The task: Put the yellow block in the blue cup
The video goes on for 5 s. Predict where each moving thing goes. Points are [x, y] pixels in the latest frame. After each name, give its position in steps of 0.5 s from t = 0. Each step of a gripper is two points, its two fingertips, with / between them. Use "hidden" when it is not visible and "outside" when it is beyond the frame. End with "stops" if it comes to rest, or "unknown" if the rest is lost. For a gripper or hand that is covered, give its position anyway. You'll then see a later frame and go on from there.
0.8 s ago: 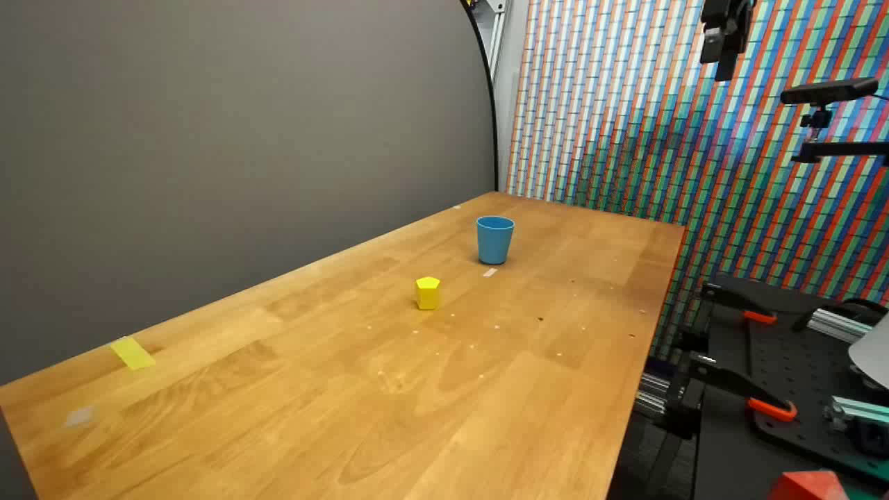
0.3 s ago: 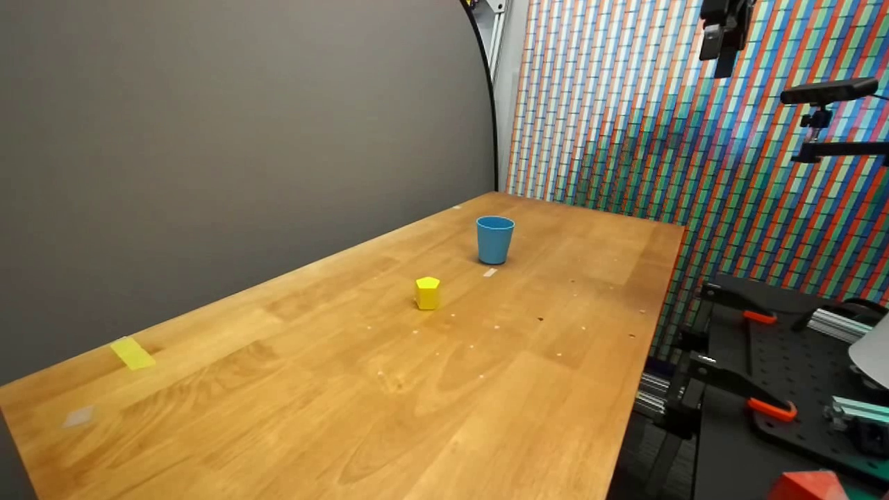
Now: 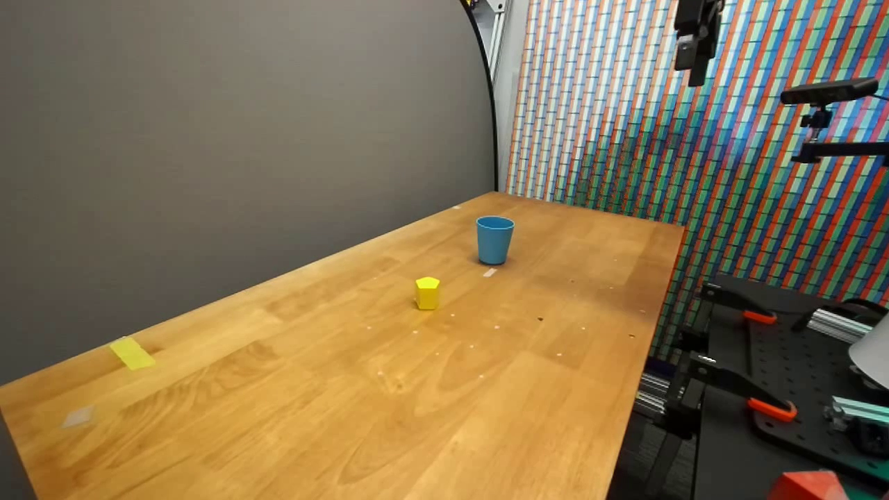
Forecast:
yellow block: [428, 293] [428, 293] [428, 293] [428, 293] [428, 293] [428, 293] [446, 260] [464, 225] [483, 190] hidden hidden
gripper: [694, 87]/[682, 73] [579, 141]/[575, 137] [483, 222]/[473, 227] [429, 273]/[414, 286] [425, 280]/[409, 296] [432, 288]/[413, 304] [444, 289]/[433, 297] [467, 220]/[455, 225] [486, 196]/[473, 200] [496, 211]/[483, 216] [499, 195]/[471, 204]

